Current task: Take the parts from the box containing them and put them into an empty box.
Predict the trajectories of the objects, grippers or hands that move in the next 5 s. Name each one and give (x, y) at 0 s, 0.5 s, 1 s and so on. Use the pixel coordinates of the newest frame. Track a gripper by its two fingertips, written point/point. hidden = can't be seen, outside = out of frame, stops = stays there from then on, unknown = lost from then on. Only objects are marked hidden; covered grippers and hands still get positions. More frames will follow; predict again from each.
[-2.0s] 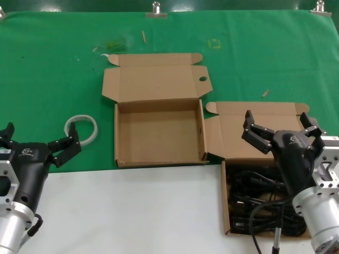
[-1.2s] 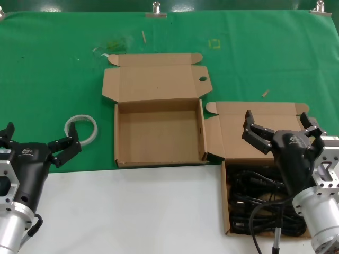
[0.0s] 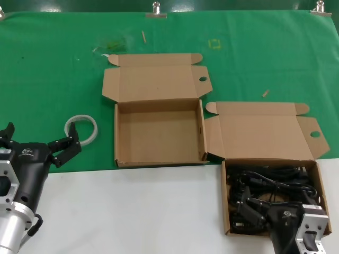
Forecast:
bundled black power cord: (272, 206) (272, 206) (272, 206) (272, 206) (272, 206) (271, 204) (271, 204) (272, 202) (277, 195) (285, 183) (286, 166)
bundled black power cord: (276, 185) (276, 185) (276, 185) (276, 185) (276, 185) (276, 185) (276, 185) (276, 185) (283, 183) (288, 178) (290, 176)
robot's right gripper: (248, 188)/(302, 194) (259, 217)/(316, 220) (279, 226)/outside (278, 223)/(337, 219) (269, 211)/(323, 203) (262, 207)/(315, 197) (263, 209)/(312, 201) (268, 206)/(304, 200) (271, 201)/(293, 197) (285, 186)/(291, 184) (288, 173)/(293, 172)

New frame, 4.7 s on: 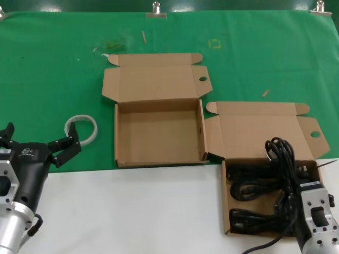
bundled black power cord: (289, 176) (284, 159) (240, 140) (186, 119) (155, 111) (159, 121) (163, 132) stops
robot's right gripper: (288, 180)/(293, 179) (284, 163)/(289, 162) (242, 120)/(247, 118) (181, 103)/(185, 102) (144, 109)/(148, 107) (163, 115)/(167, 114) (162, 115)/(167, 113) (168, 118)/(182, 114) (207, 125)/(241, 121) (215, 119)/(260, 116) (226, 114)/(278, 113)

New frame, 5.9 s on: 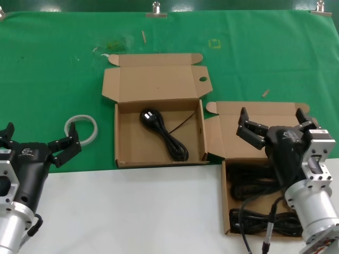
robot's right gripper: (245, 109)/(298, 110) (253, 112)/(306, 113) stops

